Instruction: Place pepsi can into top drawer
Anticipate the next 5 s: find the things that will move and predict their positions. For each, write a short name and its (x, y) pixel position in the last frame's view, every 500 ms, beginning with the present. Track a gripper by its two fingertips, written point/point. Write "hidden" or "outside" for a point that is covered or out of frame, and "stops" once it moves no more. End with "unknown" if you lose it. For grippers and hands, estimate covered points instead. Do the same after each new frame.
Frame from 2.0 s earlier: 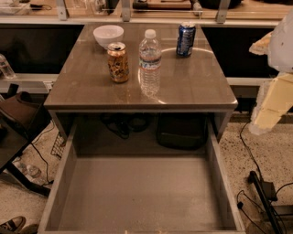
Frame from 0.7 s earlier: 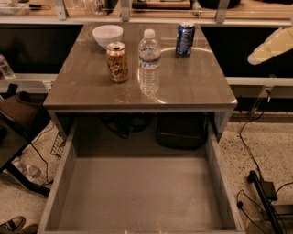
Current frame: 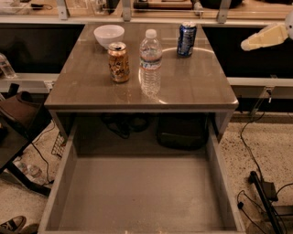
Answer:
robot gripper: (243, 46)/(252, 37) (239, 46)/(248, 37) (224, 44)/(234, 35) (203, 42)/(213, 34) (190, 42)/(197, 33) (182, 44)/(190, 33) (175, 44)/(184, 32) (174, 41)/(182, 30) (173, 37)/(181, 29) stops

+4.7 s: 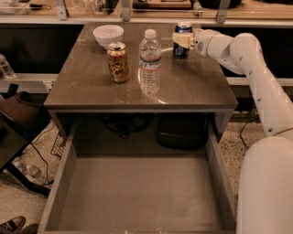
blue pepsi can: (182, 40) (182, 39) (192, 29) (208, 15) (236, 14) (266, 24) (290, 42) (291, 48) (290, 56) (268, 100) (235, 129)
robot gripper: (173, 36)/(179, 30) (172, 35)/(178, 29) (182, 24)/(188, 19) (197, 9)/(203, 5) (223, 7)/(228, 1) (252, 17)/(258, 8) (279, 37)/(285, 26) (284, 42)/(290, 31) (277, 54)/(283, 42) (254, 101)/(264, 84) (221, 133)/(235, 111)

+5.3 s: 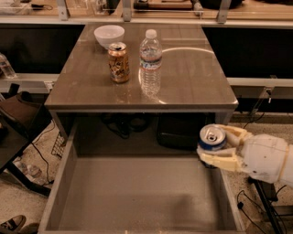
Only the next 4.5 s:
blue pepsi can: (212, 145) (190, 156) (181, 154) (160, 152) (140, 156) (130, 163) (119, 170) stops
robot gripper: (199, 152)/(212, 128) (179, 166)/(190, 138) (170, 164)/(181, 137) (151, 162)/(159, 136) (133, 167)/(136, 141) (123, 174)/(126, 149) (113, 181)/(115, 156) (112, 184)/(113, 156) (112, 187)/(112, 155) (111, 189)/(110, 155)

